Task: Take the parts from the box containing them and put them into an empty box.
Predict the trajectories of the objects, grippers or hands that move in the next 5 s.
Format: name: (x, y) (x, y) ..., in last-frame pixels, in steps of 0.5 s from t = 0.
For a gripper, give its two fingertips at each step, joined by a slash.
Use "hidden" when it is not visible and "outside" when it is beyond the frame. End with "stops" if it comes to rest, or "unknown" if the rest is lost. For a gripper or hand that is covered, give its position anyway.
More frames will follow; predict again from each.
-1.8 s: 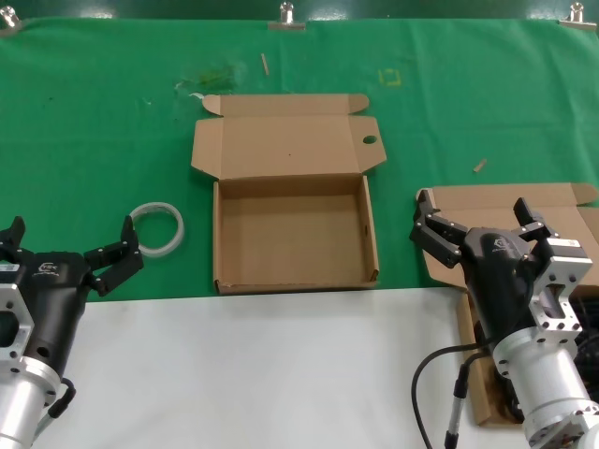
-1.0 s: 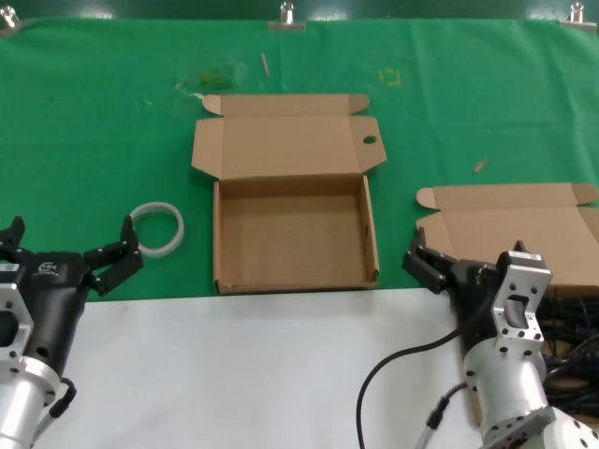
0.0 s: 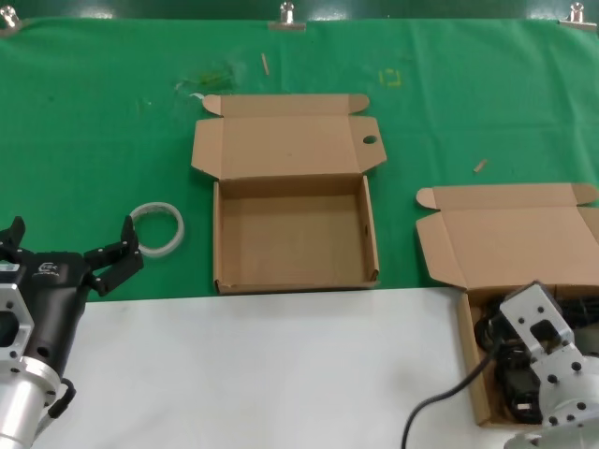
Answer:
bundled black power cable: (556, 349) (556, 349) (556, 349) (556, 349) (556, 349) (555, 347) (553, 343) (553, 332) (529, 289) (466, 204) (379, 195)
robot's right gripper: (527, 348)/outside (565, 400)/outside (560, 399)/outside (548, 386)/outside (546, 385)/(597, 319) (552, 379)/(594, 327) (556, 363)/(577, 338) (559, 355)/(569, 344) (569, 309)/(580, 299) (473, 215)/(482, 204) (363, 196)/(370, 185)

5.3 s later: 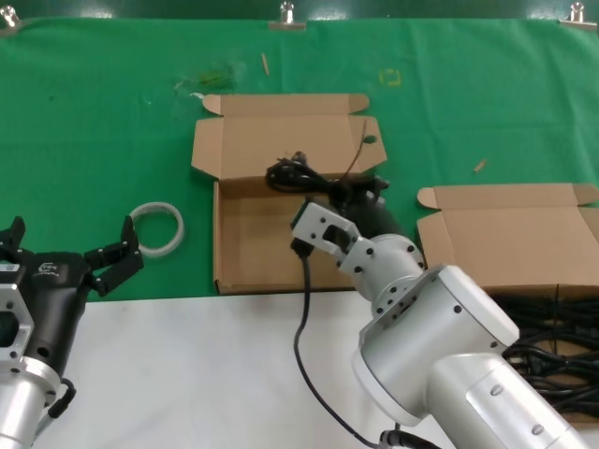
bundled black power cable: (327, 189) (314, 194) (311, 202) (310, 211) (309, 221) stops
robot's right gripper: (333, 195)/(340, 184) (316, 202)/(323, 191) (315, 204)/(325, 190) (308, 216)/(338, 177) (321, 204)/(380, 159) (342, 190)/(429, 155) (373, 180)/(468, 162) (403, 182)/(499, 178) (427, 194)/(521, 200) stops

